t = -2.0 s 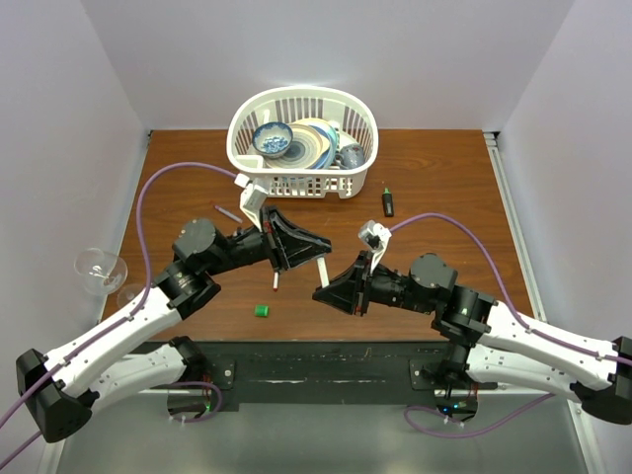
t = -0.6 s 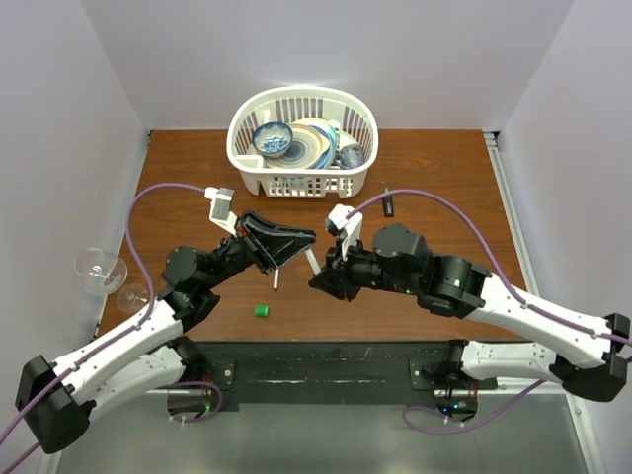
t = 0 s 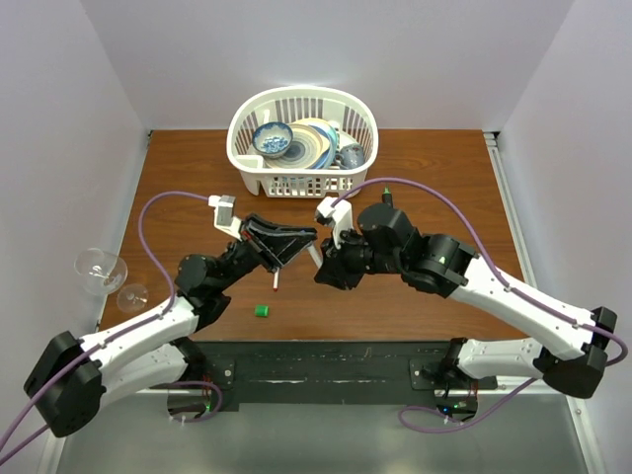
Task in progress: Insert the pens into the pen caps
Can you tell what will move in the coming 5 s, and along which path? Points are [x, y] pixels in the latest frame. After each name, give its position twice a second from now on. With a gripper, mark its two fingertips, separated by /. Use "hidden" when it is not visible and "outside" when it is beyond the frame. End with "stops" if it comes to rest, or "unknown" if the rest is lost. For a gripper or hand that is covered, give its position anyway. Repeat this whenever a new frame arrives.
white marker with blue cap: [313, 254] [315, 252] [317, 247] [317, 249] [304, 277] stops
robot's left gripper: [319, 238]/[319, 240] [322, 234]/[322, 235] [329, 219]/[330, 221] [322, 221]/[324, 221] [307, 255]/[309, 255] [300, 259]/[305, 259] [299, 254]/[307, 254] [281, 225]/[312, 229] [258, 230]/[289, 243] [242, 225]/[275, 237] [228, 222]/[263, 231]
robot's right gripper: [316, 272]/[318, 269] [315, 272]/[317, 270] [324, 263]/[329, 258] [355, 276]/[373, 262] [357, 275]/[379, 263] [356, 274]/[379, 263] [357, 271]/[381, 262] [369, 229]/[402, 227] [386, 206]/[413, 209] [384, 203]/[401, 205] [383, 200]/[397, 201]

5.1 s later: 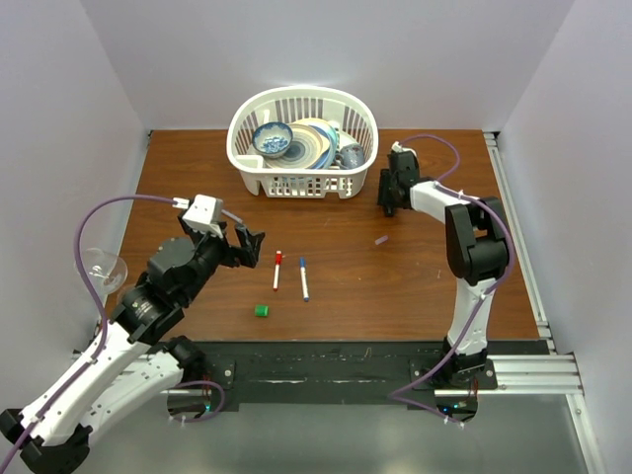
black highlighter with green tip: [387, 202] [390, 205] [397, 217] [386, 227] [355, 230] hidden hidden [321, 253] [326, 253] [328, 257] [350, 245]
robot's left gripper: [227, 223]/[263, 232] [223, 222]/[259, 230] [223, 223]/[257, 231] [246, 233]/[276, 238] [280, 231]/[304, 233] [297, 230]/[315, 232] [314, 233]/[315, 233] [322, 238]/[324, 239] [329, 239]/[329, 241] [328, 244]/[328, 246] [297, 226]/[312, 239]
robot's right gripper: [383, 200]/[397, 201] [385, 201]/[397, 202] [394, 213]/[401, 214] [398, 219]/[406, 220] [337, 240]/[345, 238] [313, 250]/[320, 247] [310, 250]/[318, 248] [311, 256]/[329, 246] [319, 272]/[328, 265] [319, 275]/[320, 275] [342, 263]/[343, 262]

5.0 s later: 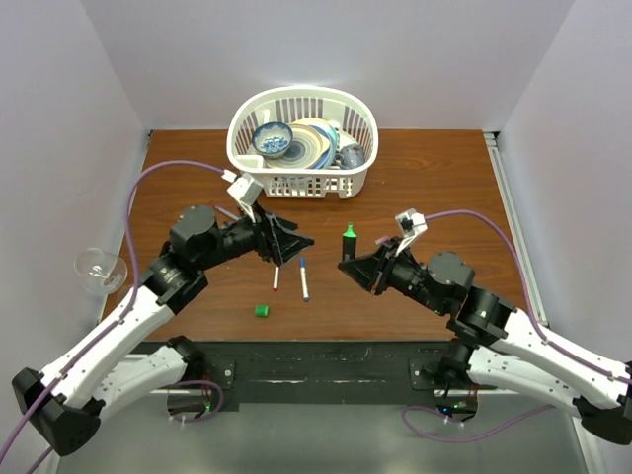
black highlighter with green tip: [349, 245] [376, 243] [386, 245] [394, 243] [401, 243] [404, 243] [408, 243] [410, 244] [394, 244] [347, 245] [312, 244]
green highlighter cap: [262, 310] [262, 310] [262, 310] hidden hidden hidden hidden hidden hidden [297, 209] [294, 206]
robot's left gripper: [297, 226]/[313, 239] [258, 248]/[272, 268] [257, 279]/[259, 303] [261, 291]/[260, 313] [263, 296]/[262, 317] [263, 298]/[262, 318] [265, 302]/[265, 315] [266, 303]/[266, 311] [281, 263]/[285, 270] [293, 202]/[301, 204] [289, 201]/[296, 199]
robot's right gripper: [341, 263]/[343, 262] [366, 259]/[368, 258] [376, 259]/[378, 259] [383, 256]/[385, 256] [390, 256]/[392, 256] [392, 256]/[394, 256] [396, 256]/[398, 255] [399, 257]/[401, 256] [389, 258]/[391, 257] [339, 262]/[341, 261] [310, 259]/[312, 257]

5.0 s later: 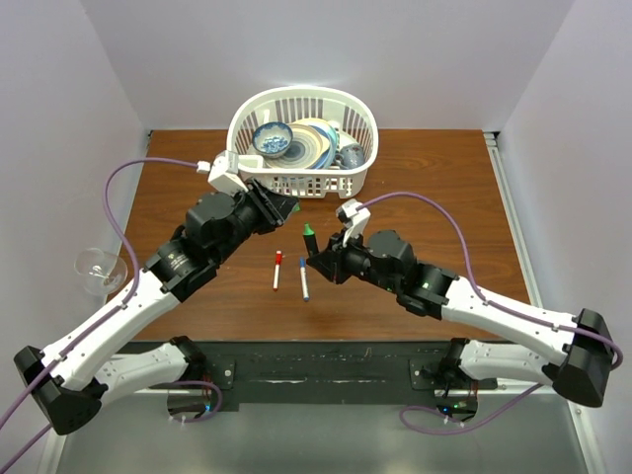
black highlighter with green tip: [311, 244] [304, 240] [300, 243] [295, 237] [302, 240] [312, 246] [313, 256] [311, 260] [312, 261] [314, 265] [313, 259]
green highlighter cap: [294, 206] [292, 213] [290, 216] [289, 218] [296, 222] [306, 227] [308, 236] [308, 242] [309, 243] [310, 244] [311, 237]
robot's left gripper: [289, 201]/[296, 199] [287, 209]/[294, 206] [286, 211]/[293, 208] [286, 214]/[294, 212] [272, 217]/[300, 217] [256, 199]/[284, 213] [296, 210]/[311, 231] [306, 213]/[315, 232] [312, 220]/[317, 234] [320, 245]/[320, 248] [321, 241]/[320, 252]
robot's right gripper: [310, 259]/[312, 257] [302, 255]/[304, 254] [299, 260]/[301, 259] [295, 251]/[297, 250] [292, 243]/[294, 242] [310, 258]/[311, 256] [308, 273]/[309, 271] stops

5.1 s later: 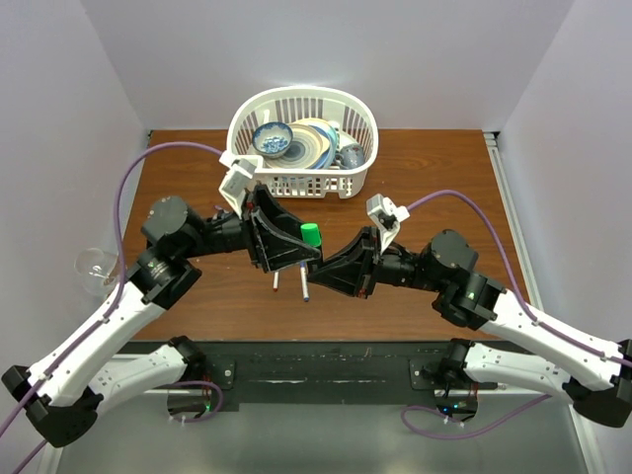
black highlighter with green tip: [313, 256] [313, 257] [311, 256] [306, 255] [305, 250] [303, 256] [300, 257] [298, 251] [298, 246] [303, 236] [280, 252]
green highlighter cap: [311, 234] [311, 236] [309, 236] [303, 235] [302, 230] [297, 237] [293, 239] [290, 234] [292, 228] [302, 216] [281, 232]
robot's left gripper: [320, 234]/[320, 250] [317, 216]/[321, 234] [325, 234]/[325, 237] [317, 231]/[317, 234] [315, 227]/[315, 231] [310, 234]/[311, 237] [306, 237]/[306, 240] [304, 228]/[304, 231] [305, 229]/[306, 231] [315, 209]/[317, 211] [283, 219]/[286, 219]
robot's right gripper: [308, 274]/[309, 271] [308, 276]/[309, 274] [308, 277]/[308, 275] [303, 269]/[304, 266] [305, 264]/[306, 261] [305, 270]/[305, 268] [304, 272]/[304, 269] [300, 265]/[300, 263] [298, 263]/[299, 261] [306, 255]/[308, 245] [354, 281]/[364, 255]

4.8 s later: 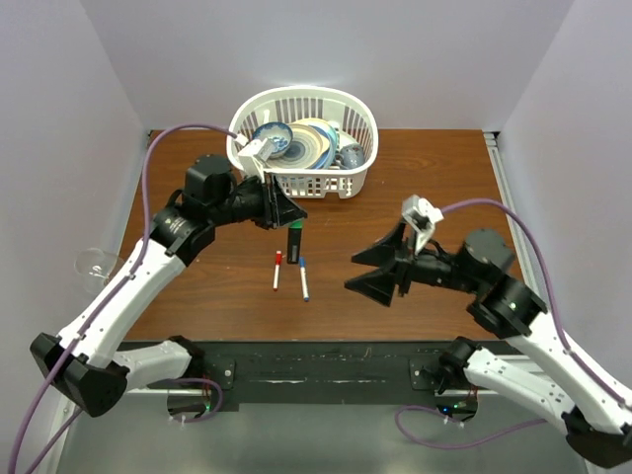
black highlighter with green tip: [294, 242] [263, 264] [256, 271] stops
green highlighter cap: [295, 221] [264, 246] [257, 254] stops
thin purple pen: hidden hidden hidden [228, 213] [228, 213] [228, 213] [228, 215] [225, 225] [257, 221] [300, 241] [304, 242]
robot's left gripper: [303, 213]/[306, 213] [265, 243]/[268, 243] [255, 253]/[261, 253] [232, 222]/[245, 217] [213, 206]/[221, 199] [217, 210]/[224, 203] [220, 217]/[227, 211] [221, 222]/[221, 222] [253, 217]/[253, 217] [304, 240]/[304, 240] [305, 238]/[305, 238]
robot's right gripper: [344, 280]/[350, 257] [349, 271]/[367, 253] [350, 260]/[371, 245] [354, 257]/[375, 242] [358, 249]/[380, 237] [355, 244]/[379, 232] [355, 242]/[379, 230] [357, 240]/[381, 228] [347, 235]/[370, 229] [319, 223]/[339, 219] [305, 225]/[319, 222]

